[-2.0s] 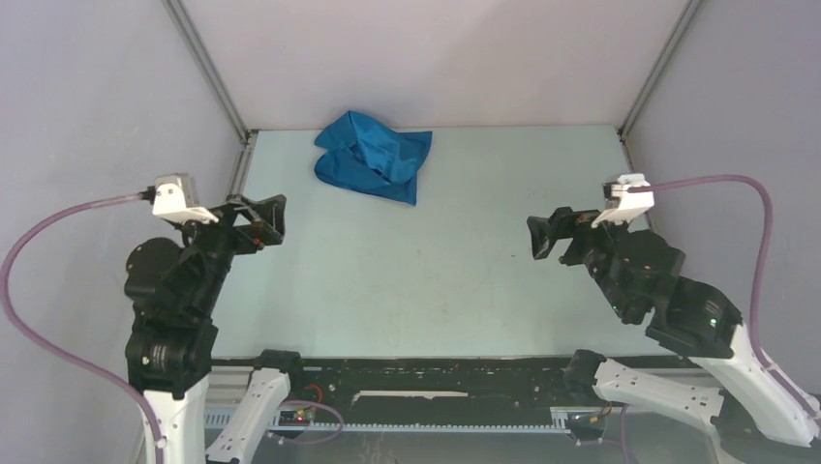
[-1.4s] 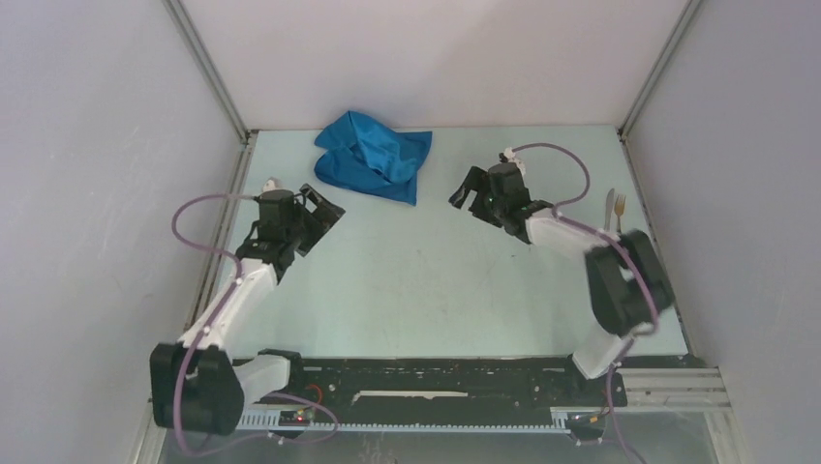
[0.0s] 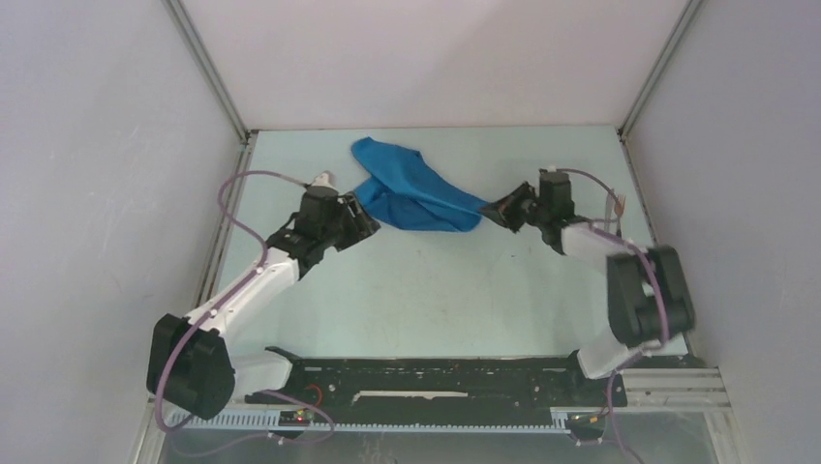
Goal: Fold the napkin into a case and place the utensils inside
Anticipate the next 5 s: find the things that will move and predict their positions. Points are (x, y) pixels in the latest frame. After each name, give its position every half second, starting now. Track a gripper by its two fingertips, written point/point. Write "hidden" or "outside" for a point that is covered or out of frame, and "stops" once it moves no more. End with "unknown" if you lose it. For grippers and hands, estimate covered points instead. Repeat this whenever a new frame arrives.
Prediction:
blue cloth napkin: (409, 191) (437, 224) (439, 227) (438, 226) (420, 257) (451, 263) (453, 222) (456, 210) (452, 211) (437, 217) (432, 219)
robot's left gripper: (359, 233)/(376, 224) (385, 229)/(411, 226) (399, 213)/(417, 216) (402, 234)/(402, 234) (337, 205)/(337, 205) (347, 156)/(347, 156) (344, 181)/(361, 175) (345, 235)/(373, 221) (376, 260)/(379, 258) (334, 263)/(356, 258) (318, 279)/(347, 265)
robot's right gripper: (478, 212)/(478, 212) (506, 257)/(506, 257) (513, 255)/(513, 255) (517, 251)/(517, 251) (571, 222)/(571, 222) (553, 154)/(553, 154) (498, 163)/(519, 175) (485, 218)/(510, 227) (525, 237)/(547, 250) (511, 253)/(534, 264) (523, 277)/(545, 287)

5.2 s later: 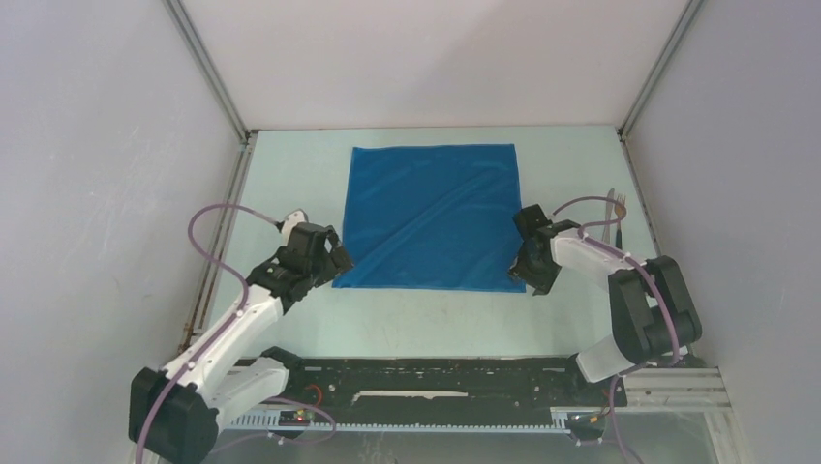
blue cloth napkin: (432, 219) (432, 219) (434, 222) (435, 223) (437, 222) (432, 223) (426, 224) (418, 225) (427, 249) (437, 268) (433, 250)
robot's left gripper: (318, 274)/(347, 258) (319, 273)/(346, 258) (329, 298)/(347, 286) (333, 294)/(346, 284) (334, 297)/(346, 288) (344, 289)/(344, 289) (337, 280)/(337, 280) (274, 208)/(274, 208) (278, 134)/(278, 134) (342, 181)/(342, 181) (343, 179)/(343, 179)
robot's right gripper: (516, 283)/(534, 293) (520, 286)/(520, 286) (527, 280)/(527, 280) (530, 283)/(530, 283) (530, 280)/(530, 280) (530, 280)/(530, 280) (529, 274)/(529, 274) (563, 218)/(563, 218) (552, 146)/(552, 146) (519, 173)/(519, 173) (510, 164)/(510, 164)

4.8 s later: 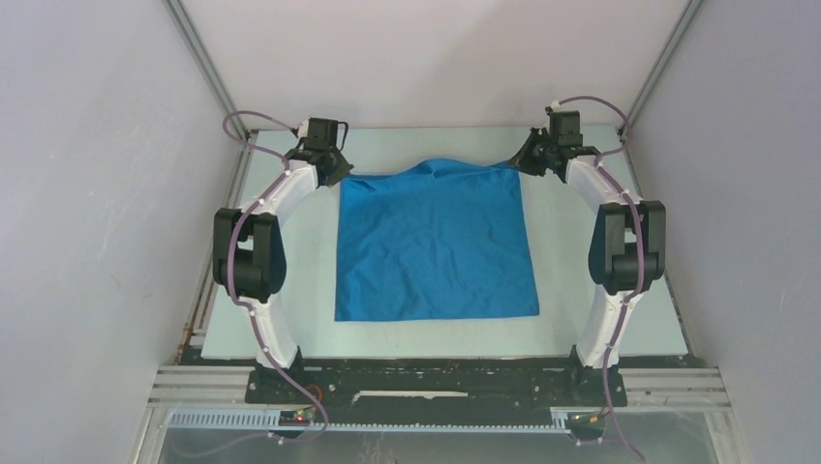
blue cloth napkin: (434, 245) (433, 261) (435, 272) (434, 276) stops
robot's left gripper: (343, 174)/(343, 174) (334, 238)/(334, 238) (342, 292)/(342, 292) (336, 309)/(336, 309) (339, 316)/(339, 316) (338, 318)/(338, 318) (339, 324)/(339, 324) (340, 324)/(340, 324) (341, 324)/(341, 324) (327, 326)/(346, 315) (350, 319)/(362, 312)
robot's right gripper: (510, 165)/(510, 165) (521, 228)/(521, 228) (529, 284)/(529, 284) (528, 298)/(528, 298) (532, 307)/(532, 307) (534, 308)/(534, 308) (535, 313)/(535, 313) (535, 313)/(535, 313) (534, 313)/(534, 313) (533, 310)/(545, 320) (512, 295)/(530, 307)

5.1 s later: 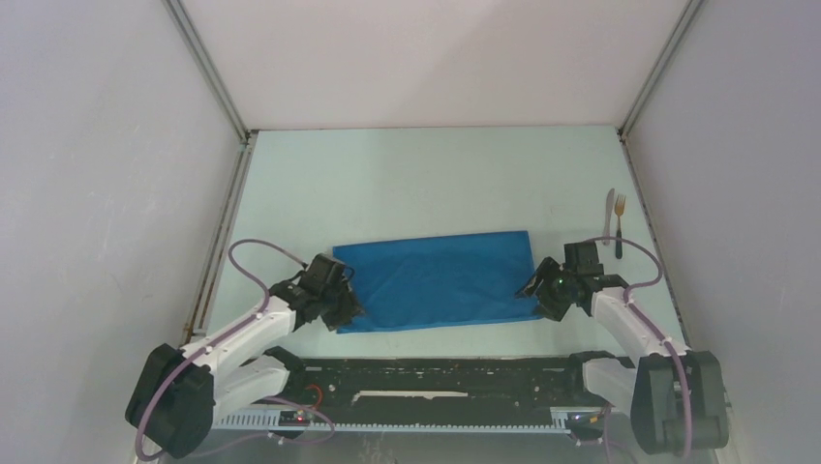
robot's left gripper: (351, 321)/(364, 313) (354, 284)/(380, 266) (378, 245)/(395, 224) (359, 242)/(373, 220) (344, 241)/(355, 218) (351, 218)/(370, 199) (407, 245)/(419, 226) (386, 240)/(398, 220) (376, 241)/(402, 234) (406, 310)/(436, 313) (408, 315)/(429, 318)
robot's right gripper: (515, 297)/(532, 311) (494, 259)/(518, 274) (463, 225)/(474, 243) (484, 212)/(488, 232) (508, 210)/(513, 232) (475, 200)/(491, 215) (432, 228)/(445, 245) (467, 211)/(477, 230) (509, 246)/(535, 261) (502, 303)/(529, 323) (486, 279)/(510, 301)

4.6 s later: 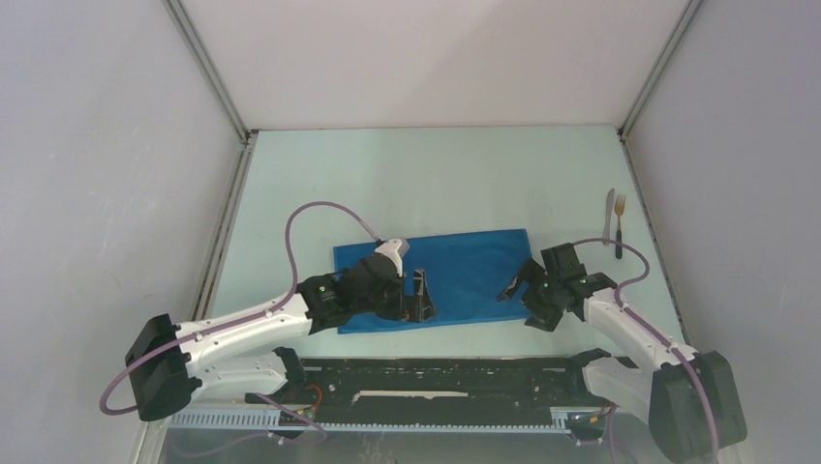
robot's left gripper: (404, 306)/(435, 309) (403, 327)/(419, 329) (395, 332)/(412, 334) (393, 322)/(411, 324) (392, 320)/(409, 322) (391, 314)/(408, 316) (389, 309)/(406, 311) (387, 310)/(403, 312) (375, 307)/(393, 307) (342, 303)/(365, 293) (340, 306)/(364, 292)
robot's right gripper: (499, 301)/(525, 322) (485, 274)/(508, 295) (512, 287)/(539, 305) (511, 272)/(538, 283) (498, 284)/(527, 294) (525, 270)/(544, 275) (520, 264)/(541, 266) (526, 265)/(529, 265) (528, 263)/(528, 263) (536, 252)/(536, 252) (522, 253)/(522, 253)

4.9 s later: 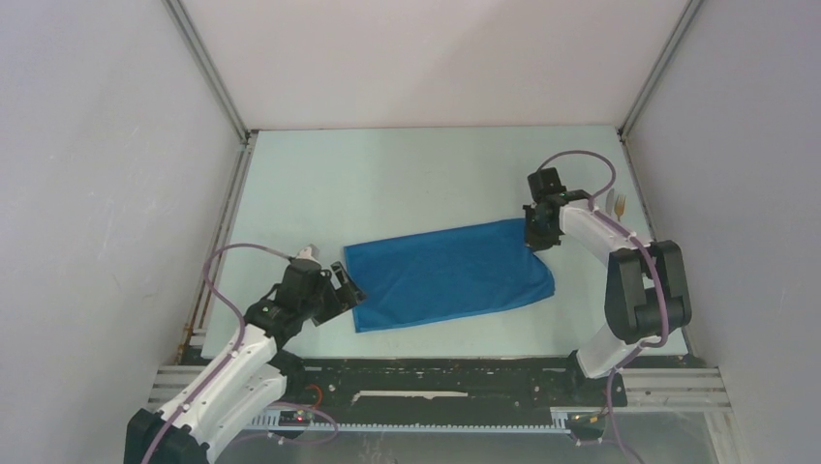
blue cloth napkin: (446, 274) (420, 280) (410, 283) (402, 285) (396, 285) stops
robot's left gripper: (339, 308)/(364, 294) (334, 293)/(358, 280) (317, 288)/(341, 273) (310, 286)/(334, 271) (310, 286)/(334, 271) (310, 286)/(334, 271) (311, 287)/(336, 271) (331, 311)/(357, 297) (342, 326)/(358, 318) (346, 326)/(354, 322) (344, 325)/(350, 322)
robot's right gripper: (531, 250)/(531, 250) (441, 265)/(441, 265) (377, 282)/(377, 282) (364, 281)/(364, 281) (364, 283)/(364, 283) (358, 278)/(358, 278) (373, 276)/(395, 278) (441, 309)/(468, 309) (441, 311)/(461, 317) (435, 310)/(451, 316) (433, 313)/(446, 318)

